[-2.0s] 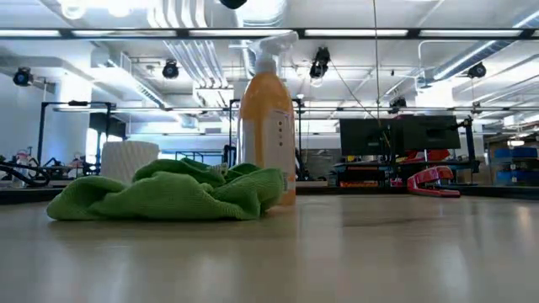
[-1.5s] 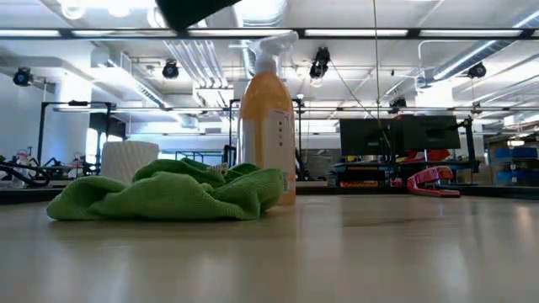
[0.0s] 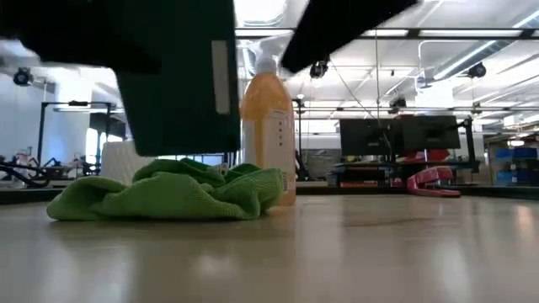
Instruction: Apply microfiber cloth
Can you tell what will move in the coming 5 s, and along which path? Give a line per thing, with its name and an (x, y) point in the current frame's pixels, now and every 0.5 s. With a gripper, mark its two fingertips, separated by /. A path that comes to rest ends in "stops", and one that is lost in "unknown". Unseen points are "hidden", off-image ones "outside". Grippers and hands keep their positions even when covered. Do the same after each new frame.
green microfiber cloth: (168, 193) (168, 193) (164, 198) (210, 85) (239, 18) (243, 20) (249, 22) (258, 26) (305, 9) (276, 20) (235, 48)
teal tablet: (171, 72) (131, 46) (129, 25) hidden hidden hidden hidden hidden hidden hidden hidden
left gripper: (160, 66)/(155, 58) (119, 29)/(113, 27) outside outside outside outside outside outside outside outside outside
right gripper: (285, 67)/(294, 71) (179, 141)/(198, 135) (168, 199)/(184, 195) outside outside outside outside outside outside outside outside

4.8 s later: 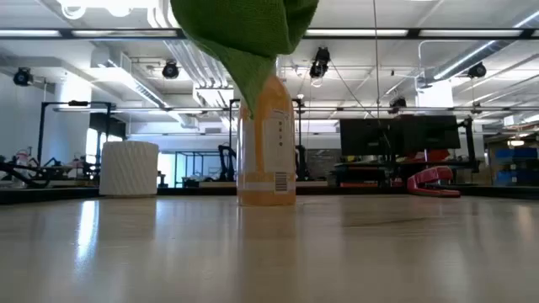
green microfiber cloth: (246, 32) (218, 72) (249, 48) (210, 36) (162, 44) (171, 42) (215, 44) hidden hidden (318, 10) (326, 79)

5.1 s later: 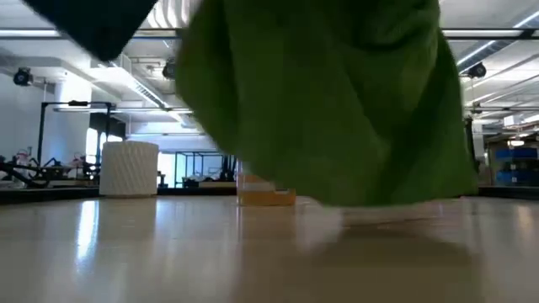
green microfiber cloth: (328, 97) (291, 80) (324, 114) (263, 146) (253, 173) (253, 173) (253, 173) (254, 192) (257, 226) (270, 226) (317, 221)
teal tablet: (94, 17) (76, 59) (84, 49) (85, 45) (102, 53) (170, 66) (238, 79) (272, 117) (282, 173) (282, 170) (324, 177)
left gripper: outside outside outside outside (174, 23)/(180, 15) (193, 55)/(196, 41) (213, 87)/(211, 67) (212, 101)/(227, 69) (196, 103)/(243, 54) (190, 162)/(239, 120) (251, 199)/(280, 177)
right gripper: outside outside outside (229, 70)/(239, 71) (217, 81)/(224, 79) outside outside outside outside outside outside

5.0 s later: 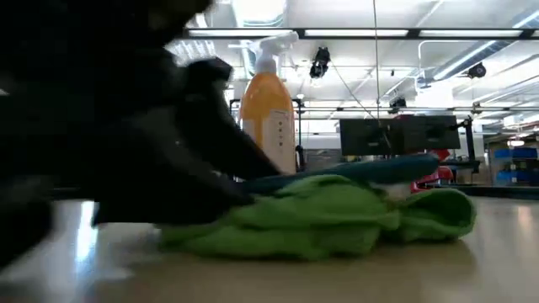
green microfiber cloth: (317, 221) (334, 203) (334, 203) (334, 203) (301, 196) (321, 199) (371, 201) (373, 192) (434, 190) (436, 189) (421, 194)
teal tablet: (324, 177) (307, 185) (307, 185) (295, 189) (205, 200) (156, 206) (152, 206) (154, 206) (163, 207) (163, 207) (187, 207)
left gripper: (251, 199)/(280, 177) (280, 185)/(287, 160) (162, 119)/(179, 115) (156, 155)/(166, 151) (146, 148)/(155, 145) (145, 169)/(154, 163) (138, 192)/(146, 183) (137, 190)/(145, 184) (134, 193)/(142, 187) (118, 202)/(128, 197) (154, 213)/(162, 206)
right gripper: outside (350, 10)/(356, 12) (368, 61)/(359, 50) (390, 155)/(380, 143) (326, 173)/(313, 164) (366, 179)/(353, 172) (410, 179)/(402, 176) (271, 177)/(280, 175) (398, 191)/(405, 184) (415, 171)/(421, 168) (334, 190)/(341, 187)

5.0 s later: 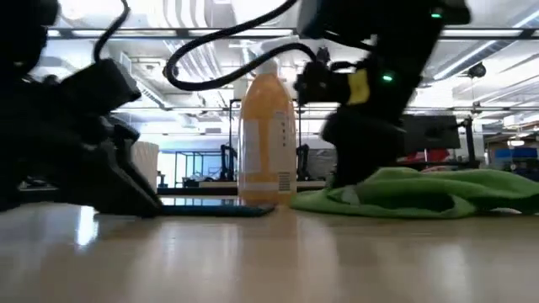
green microfiber cloth: (421, 194) (403, 177) (404, 180) stops
teal tablet: (187, 207) (209, 205) stops
left gripper: (154, 213)/(162, 206) (152, 206)/(159, 198) (174, 154)/(178, 147) (192, 112)/(194, 106) (176, 77)/(179, 72) (151, 54)/(153, 49) (145, 51)/(147, 47) (140, 53)/(143, 49) (137, 67)/(139, 63) (134, 81)/(136, 77) (135, 90)/(138, 86)
right gripper: (334, 190)/(341, 187) (310, 119)/(314, 118) (338, 112)/(342, 111) (375, 123)/(379, 121) (389, 129)/(393, 130) (407, 120)/(410, 125) (406, 91)/(409, 95) (407, 95)/(410, 99) (403, 95)/(406, 99) stops

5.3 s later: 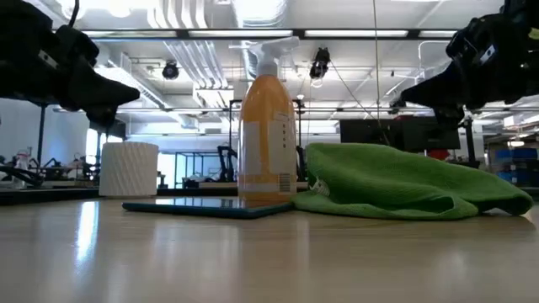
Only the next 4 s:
left gripper: (136, 97)/(139, 93) (137, 106)/(140, 102) (137, 112)/(140, 108) (138, 115)/(141, 111) stops
right gripper: (400, 95)/(403, 99) (419, 37)/(422, 41) (431, 22)/(434, 27) (430, 46)/(433, 50) (429, 67)/(432, 71) stops

